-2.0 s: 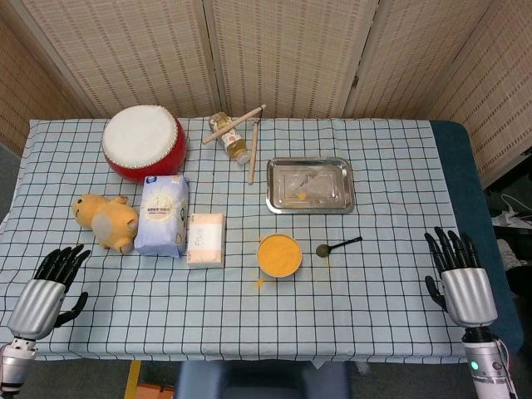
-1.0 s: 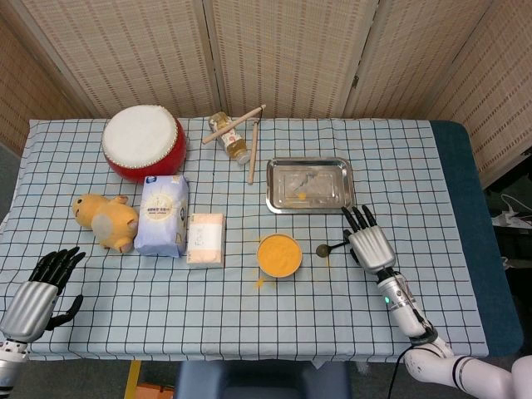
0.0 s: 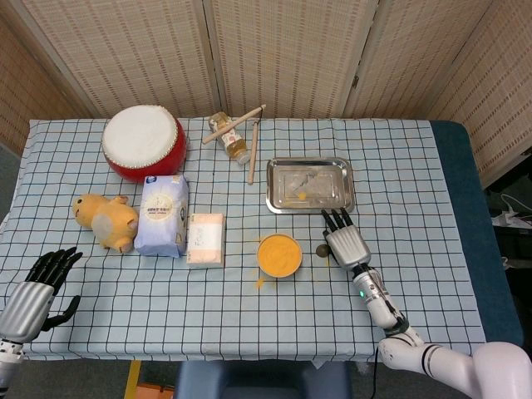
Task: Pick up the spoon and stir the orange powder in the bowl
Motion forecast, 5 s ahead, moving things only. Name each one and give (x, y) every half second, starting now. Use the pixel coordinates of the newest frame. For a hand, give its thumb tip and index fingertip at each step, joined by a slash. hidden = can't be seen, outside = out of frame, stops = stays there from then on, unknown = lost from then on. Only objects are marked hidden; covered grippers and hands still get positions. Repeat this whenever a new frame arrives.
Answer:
black spoon: (338, 246) (335, 245) (329, 244) (296, 246) (287, 248) stops
right robot hand: (333, 246)/(326, 234) (332, 245)/(325, 233) (328, 244)/(319, 231) (293, 245)/(283, 234) (287, 245)/(276, 233) (313, 236)/(305, 224) (309, 237)/(302, 225) stops

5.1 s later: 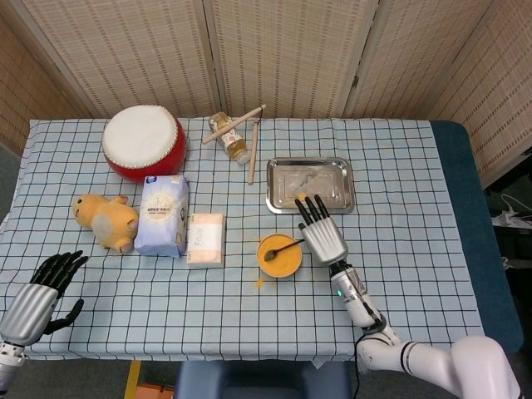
black spoon: (285, 248) (287, 244) (291, 240) (295, 248) (292, 245) (290, 243) (293, 247) (298, 255) (294, 251) (291, 251) (294, 257)
right robot hand: (308, 238)/(300, 226) (310, 234)/(303, 222) (312, 232)/(306, 219) (315, 241)/(309, 227) (315, 238)/(308, 224) (311, 237)/(305, 223) (316, 240)/(309, 226) (322, 247)/(315, 232) (317, 243)/(310, 229) (314, 241)/(307, 227) (317, 246)/(310, 232)

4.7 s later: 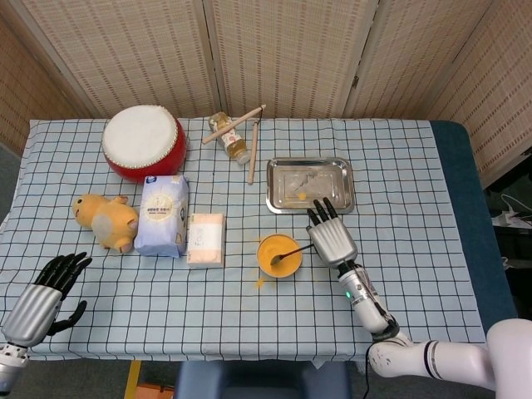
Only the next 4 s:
black spoon: (291, 254) (296, 259) (288, 245) (288, 243) (288, 244) (296, 254) (296, 234) (306, 201) (304, 194)
right robot hand: (316, 243)/(308, 229) (318, 249)/(311, 234) (311, 237)/(304, 223) (310, 236)/(304, 222) (311, 238)/(304, 224) (321, 246)/(313, 232) (322, 230)/(317, 214) (332, 200)/(328, 185) (330, 186)/(326, 159)

